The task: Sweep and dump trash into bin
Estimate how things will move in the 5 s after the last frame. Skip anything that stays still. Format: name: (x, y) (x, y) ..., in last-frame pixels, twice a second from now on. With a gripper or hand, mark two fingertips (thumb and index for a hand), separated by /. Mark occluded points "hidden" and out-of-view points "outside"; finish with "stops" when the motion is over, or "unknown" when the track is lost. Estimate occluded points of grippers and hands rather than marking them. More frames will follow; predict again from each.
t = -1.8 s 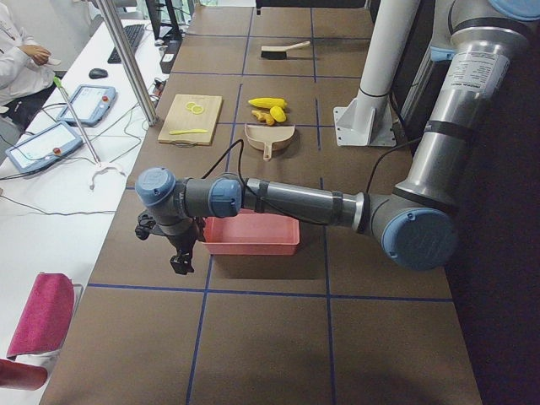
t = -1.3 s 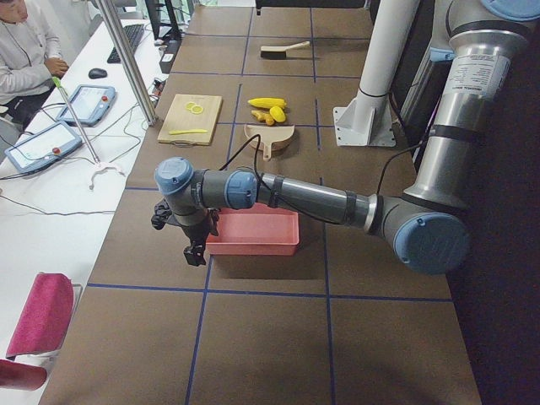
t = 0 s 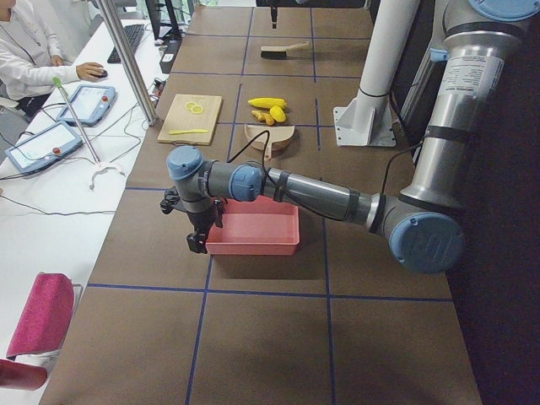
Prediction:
hand brush with black bristles: (279, 51) (279, 51) (279, 51) (279, 51) (277, 53) (276, 56) (273, 63) (271, 71) (270, 73) stops
left gripper: (199, 251)/(219, 226) (199, 249)/(220, 224) (199, 244)/(220, 220) (198, 237)/(221, 215) (210, 207)/(233, 190) (229, 165)/(252, 155) (243, 150)/(266, 143) (254, 148)/(279, 143) (257, 150)/(281, 147) (258, 154)/(278, 151) (263, 153)/(276, 150)
right gripper: (274, 29)/(274, 24) (285, 35)/(285, 30) (292, 42)/(292, 37) (297, 50)/(297, 44) (298, 54)/(298, 48) (297, 57)/(297, 51) (296, 62)/(296, 57) (294, 69)/(294, 64) (294, 72)/(294, 67) stops
human hand on the right: (55, 61)/(59, 66) (64, 42)/(68, 48) (87, 34)/(92, 38) (118, 33)/(126, 35) (129, 32)/(138, 33) (128, 31)/(136, 32) (99, 22)/(102, 21) (57, 9)/(53, 5) (48, 5)/(43, 0) stops

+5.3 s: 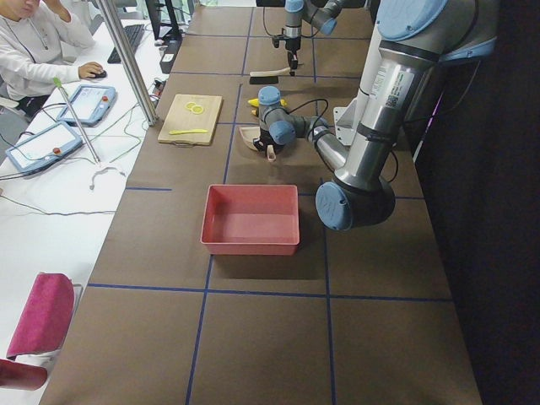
hand brush with black bristles: (269, 77) (269, 78) (270, 80) (271, 82) (274, 84) (276, 87) (277, 90) (277, 93) (277, 95) (277, 98) (272, 90)
beige dustpan: (265, 139) (263, 137) (263, 136) (265, 136) (267, 135) (268, 134) (267, 131) (266, 127) (266, 124) (267, 121) (266, 118)
left gripper: (266, 152)/(274, 150) (264, 150)/(272, 149) (263, 149)/(271, 148) (263, 148)/(271, 148) (262, 146)/(270, 146) (261, 144)/(269, 145) (260, 140)/(268, 141) (260, 137)/(268, 138) (261, 134)/(270, 134) (263, 131)/(271, 131) (263, 130)/(271, 130)
right gripper: (293, 75)/(293, 70) (292, 77)/(292, 72) (292, 79)/(292, 74) (293, 81)/(293, 76) (295, 84)/(295, 79) (297, 86)/(297, 81) (297, 89)/(297, 84) (296, 92)/(296, 87) (295, 95)/(295, 90) (293, 98)/(293, 93) (290, 91)/(290, 85)

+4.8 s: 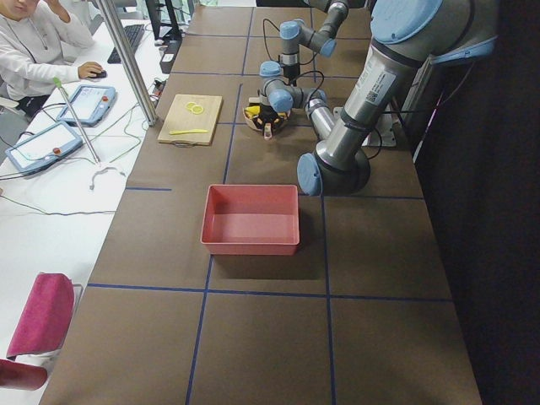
hand brush with black bristles: (277, 100) (267, 81) (258, 62) (258, 59) (259, 56) stops
beige dustpan: (267, 119) (264, 116) (262, 114) (245, 123) (229, 132) (212, 141) (200, 175) (196, 204) (209, 223) (214, 227) (214, 222)
yellow corn cob: (263, 110) (262, 107) (259, 105) (244, 113) (228, 121) (212, 129) (201, 160) (198, 189) (218, 207) (244, 217) (274, 221)
yellow toy potato: (279, 116) hidden hidden hidden hidden hidden hidden hidden (222, 223) (235, 217) (256, 207)
tan ginger root: (260, 117) (258, 115) (255, 113) (238, 122) (221, 131) (204, 140) (191, 173) (186, 202) (203, 216) (219, 218) (234, 213)
left gripper: (263, 130)/(272, 130) (262, 129)/(270, 129) (260, 129)/(269, 129) (246, 141)/(255, 141) (232, 153)/(242, 152) (218, 165)/(228, 164) (208, 205)/(220, 204) (199, 234)/(210, 234) (188, 231)/(199, 240) (183, 226)/(194, 238) (183, 219)/(193, 232)
right gripper: (293, 100)/(293, 94) (288, 81)/(288, 76) (283, 64)/(283, 59) (282, 61)/(282, 56) stops
human hand on the right: (47, 5)/(42, 0) (47, 5)/(42, 0) (46, 5)/(41, 0) (48, 5)/(45, 0) (49, 5)/(48, 0) (51, 5)/(51, 0) (51, 6)/(52, 0) (51, 7)/(51, 1) (50, 7)/(48, 1) (45, 10)/(41, 4) (40, 14)/(33, 8)

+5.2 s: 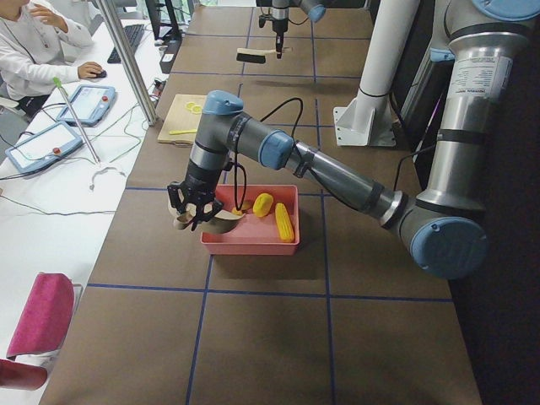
hand brush with black bristles: (256, 55) (256, 54) (256, 53) (256, 52) (256, 51) (256, 51) (256, 51) (256, 51) (257, 51) (258, 51) (268, 44)
beige dustpan: (214, 220) (230, 193) (246, 165) (261, 138) (267, 136) stops
left gripper: (182, 217)/(193, 230) (206, 195)/(216, 203) (229, 172)/(239, 177) (253, 150)/(262, 151) (260, 147)/(269, 148) (262, 146)/(270, 147) (257, 145)/(274, 147) (251, 144)/(276, 146) (232, 157)/(258, 160) (212, 170)/(240, 173) (188, 200)/(218, 195)
right gripper: (279, 58)/(279, 53) (279, 57)/(279, 52) (279, 56)/(279, 51) (278, 55)/(278, 50) (278, 55)/(278, 50) (278, 56)/(278, 51) (278, 56)/(278, 51) (278, 56)/(278, 51) (279, 55)/(279, 50) (281, 54)/(281, 49) (289, 47)/(289, 42)
human hand on the right: (38, 15)/(30, 9) (33, 13)/(24, 7) (28, 11)/(18, 5) (22, 9)/(11, 3) stops

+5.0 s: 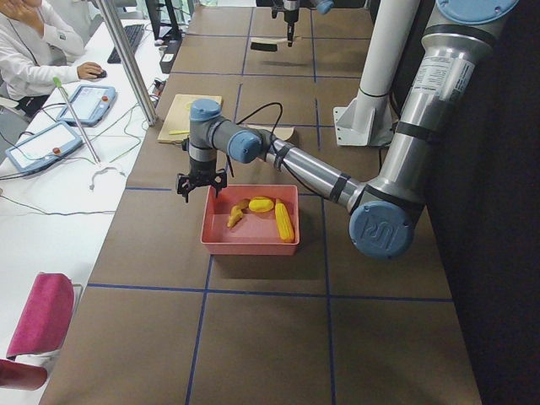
left gripper: (186, 202)/(217, 197) (181, 203)/(212, 198) (181, 202)/(211, 197) (181, 201)/(211, 196) (181, 201)/(211, 196) (182, 207)/(213, 200) (186, 229)/(213, 214) (190, 252)/(213, 228) (196, 268)/(215, 240) (205, 276)/(218, 247) (211, 283)/(221, 254)
right gripper: (289, 46)/(289, 41) (292, 43)/(292, 38) (294, 45)/(294, 40) (295, 46)/(295, 41) (295, 47)/(295, 42) (287, 36)/(287, 31) (283, 29)/(283, 24) (279, 22)/(279, 16) (275, 17)/(275, 11) (272, 14)/(272, 9) (270, 13)/(270, 8)
human hand on the left: (94, 68)/(103, 71) (94, 68)/(103, 71) (94, 68)/(103, 71) (94, 68)/(103, 71) (87, 64)/(95, 66) (7, 25)/(4, 21) (5, 23)/(1, 18) (5, 22)/(1, 17) (14, 29)/(13, 27) (32, 44)/(37, 48) outside
human hand on the right: (23, 10)/(12, 6) (22, 12)/(11, 8) (21, 16)/(10, 13) (22, 22)/(11, 20) (31, 31)/(20, 31) (80, 46)/(85, 45) outside outside outside outside outside

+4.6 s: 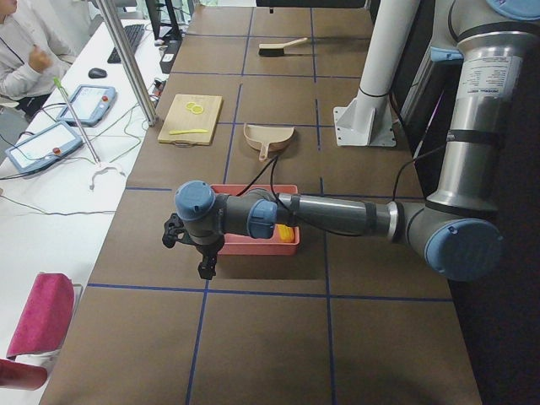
left gripper: (207, 278)/(219, 249) (212, 284)/(222, 255) (218, 290)/(225, 261) (219, 294)/(226, 264) (219, 297)/(226, 267) (218, 299)/(225, 269) (217, 296)/(224, 266) (215, 293)/(223, 264) stops
right gripper: (272, 13)/(272, 8) (269, 12)/(269, 8) (267, 11)/(267, 7) (265, 11)/(265, 7) (264, 10)/(264, 6) (262, 10)/(262, 6) (262, 9)/(262, 5) (262, 9)/(262, 4) (261, 8)/(261, 4) stops

